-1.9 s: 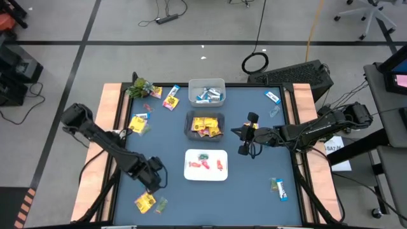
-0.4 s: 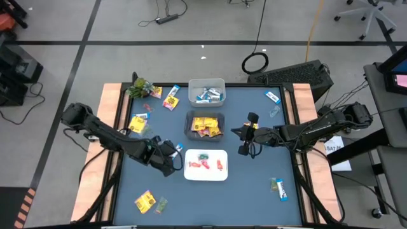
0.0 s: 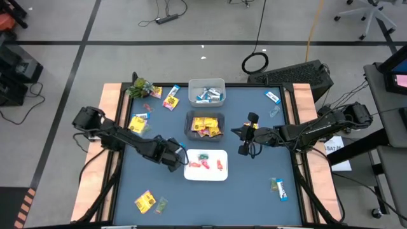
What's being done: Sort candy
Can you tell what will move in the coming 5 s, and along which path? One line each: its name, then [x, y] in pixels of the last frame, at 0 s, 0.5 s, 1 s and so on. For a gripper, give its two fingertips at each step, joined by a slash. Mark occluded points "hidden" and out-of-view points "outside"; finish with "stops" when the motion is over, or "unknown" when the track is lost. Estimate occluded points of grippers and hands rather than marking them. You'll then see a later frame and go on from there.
blue and white candy bar: [179, 149] [180, 148] [178, 146] [175, 146] [176, 145] [177, 146] [176, 145] [184, 121] [196, 95] [203, 88] [204, 89]
robot's left gripper: [170, 148]/[175, 157] [171, 150]/[174, 156] [171, 150]/[171, 150] [171, 146]/[171, 146] [165, 146]/[168, 154] [166, 146]/[169, 152] [169, 150]/[170, 151] [177, 128]/[177, 128] [189, 97]/[189, 97] [196, 91]/[196, 91] [199, 93]/[199, 93]

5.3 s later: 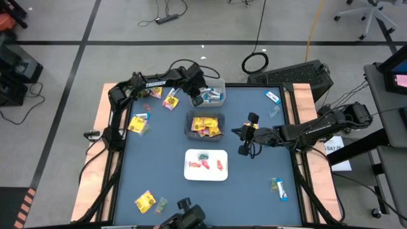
red wrapped candy: hidden hidden hidden [252, 141] [251, 141] [240, 143] [223, 151] [209, 161] [206, 163] [210, 165] [212, 166]
robot's left gripper: [199, 94]/[199, 94] [197, 89]/[199, 92] [201, 91]/[201, 91] [197, 108]/[197, 108] [189, 123]/[189, 123] [178, 127]/[178, 127] [176, 128]/[177, 128] [177, 129]/[178, 129] [176, 117]/[176, 117] [168, 104]/[172, 108] [167, 103]/[172, 109]
robot's right gripper: [232, 130]/[232, 130] [232, 130]/[232, 130] [241, 135]/[241, 135] [255, 142]/[256, 140] [255, 144]/[257, 138] [248, 143]/[248, 142] [225, 150]/[225, 150] [210, 162]/[210, 162] [208, 162]/[208, 158] [218, 157]/[218, 148] [224, 152]/[224, 144]

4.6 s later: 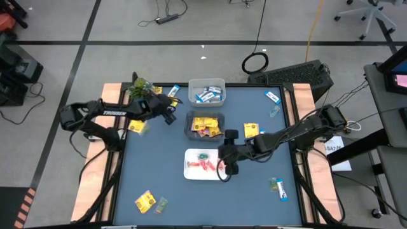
white tray: [205, 164] [208, 165] [214, 169] stops
yellow candy packet: [170, 102] [171, 101] [172, 101] [179, 104] [196, 117] [206, 122] stops
robot's left gripper: [167, 103]/[172, 108] [167, 103]/[172, 109] [170, 105]/[171, 107] [179, 107]/[179, 107] [195, 123]/[195, 123] [198, 125]/[198, 125] [196, 125]/[196, 129] [202, 129]/[201, 133] [184, 168]/[184, 168] [191, 161]/[191, 161] [177, 164]/[177, 164]
robot's right gripper: [219, 157]/[219, 148] [224, 151]/[224, 144] [225, 147]/[226, 141] [241, 149]/[241, 147] [238, 149]/[238, 149] [238, 149]/[238, 149] [238, 149]/[238, 149] [238, 150]/[238, 150] [242, 161]/[242, 161] [237, 166]/[237, 166] [236, 167]/[236, 167]

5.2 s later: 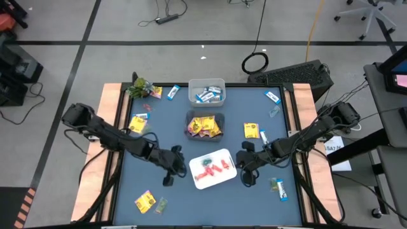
robot's left gripper: [187, 171]/[187, 172] [191, 159]/[191, 160] [180, 155]/[180, 155] [189, 169]/[189, 169] [192, 155]/[192, 156] [174, 138]/[174, 138] [165, 116]/[165, 116] [155, 117]/[157, 120] [149, 107]/[151, 113] [148, 108]/[149, 110] [158, 110]/[158, 111]
robot's right gripper: [235, 167]/[235, 167] [233, 168]/[233, 168] [234, 168]/[234, 168] [234, 167]/[234, 167] [233, 168]/[233, 168] [236, 167]/[236, 166] [237, 150]/[237, 150] [231, 133]/[231, 133] stops

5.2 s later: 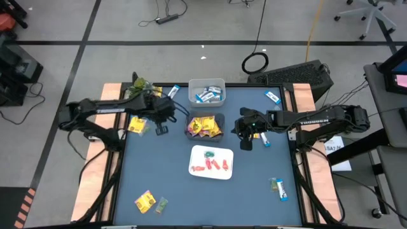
red wrapped candy: hidden [189, 142] [196, 150] [203, 158] [201, 161] [196, 163] stops
robot's left gripper: [165, 118]/[165, 118] [190, 148]/[190, 148] [203, 160]/[203, 160] [206, 158]/[205, 159] [203, 156]/[202, 160] [188, 154]/[187, 155] [156, 131]/[156, 131] [149, 122]/[152, 127] [144, 119]/[148, 125] [141, 112]/[143, 120] [145, 113]/[147, 117]
robot's right gripper: [232, 132]/[232, 132] [233, 134]/[233, 134] [237, 146]/[237, 146] [237, 159]/[237, 159] [231, 160]/[231, 160] [229, 156]/[229, 156] [235, 148]/[235, 148] stops

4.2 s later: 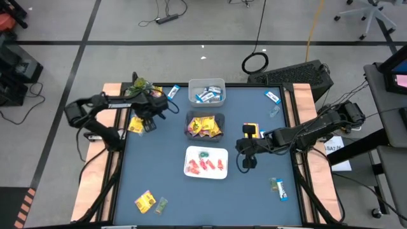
blue and white candy bar: hidden hidden hidden [157, 111] [180, 102] [203, 93] stops
yellow candy packet: [136, 125] [141, 124] [146, 124] [149, 124] [149, 124] [149, 124] [149, 124] [149, 124] [149, 124] hidden hidden
robot's left gripper: [143, 113]/[146, 120] [141, 112]/[144, 119] [147, 114]/[148, 116] [157, 112]/[157, 112] [183, 94]/[183, 94] [201, 92]/[201, 93] [202, 93]/[203, 94] [200, 92]/[200, 95] [203, 96]/[203, 96] [193, 110]/[193, 110] [188, 127]/[188, 127]
robot's right gripper: [236, 147]/[236, 147] [236, 147]/[236, 147] [235, 148]/[235, 148] [235, 148]/[235, 148] [234, 148]/[234, 148] [234, 148]/[234, 148] [234, 148]/[234, 148] [235, 148]/[235, 148] [243, 145]/[243, 145] [248, 138]/[249, 138] [250, 140]/[251, 132]

